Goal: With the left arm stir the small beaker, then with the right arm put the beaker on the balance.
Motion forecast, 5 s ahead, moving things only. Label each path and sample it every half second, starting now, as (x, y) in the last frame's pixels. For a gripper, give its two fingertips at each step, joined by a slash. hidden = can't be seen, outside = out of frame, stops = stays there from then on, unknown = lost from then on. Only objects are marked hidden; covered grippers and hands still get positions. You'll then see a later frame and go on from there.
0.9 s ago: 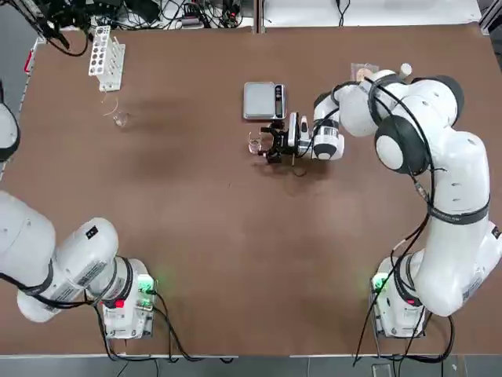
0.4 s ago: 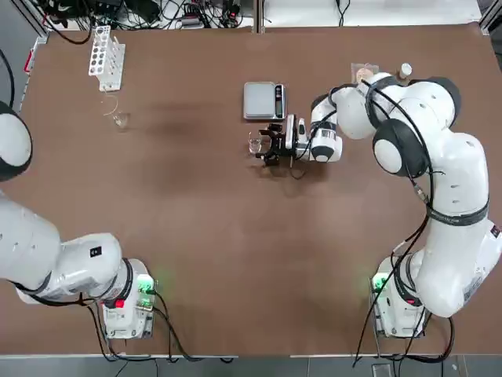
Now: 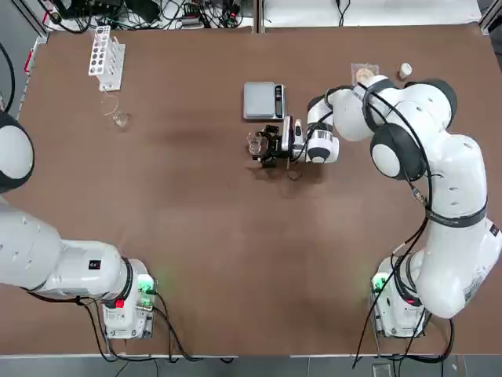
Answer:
small glass beaker: (255, 145) (254, 145) (254, 142) (257, 125) (262, 98) (265, 87) stops
right gripper: (253, 157)/(256, 134) (248, 154)/(250, 138) (248, 149)/(250, 138) (251, 132)/(253, 120) (256, 105)/(260, 92) (259, 93)/(264, 80) (258, 95)/(263, 82) (257, 96)/(262, 81) (257, 98)/(264, 79) (257, 99)/(265, 77) (261, 97)/(270, 76)

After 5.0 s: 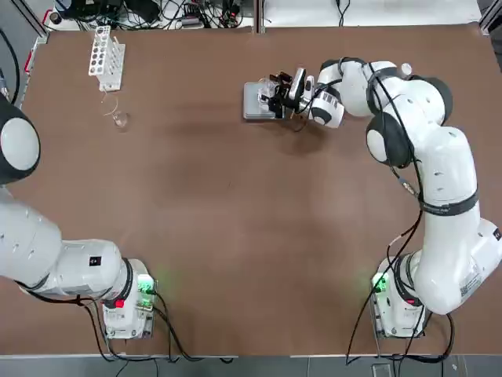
right gripper: (261, 97)/(270, 76) (271, 86)/(280, 65) (274, 72)/(285, 50) (283, 61)/(295, 37) (292, 47)/(306, 26) (300, 30)/(315, 13) (313, 14)/(329, 3) (324, 3)/(341, 0) outside outside outside

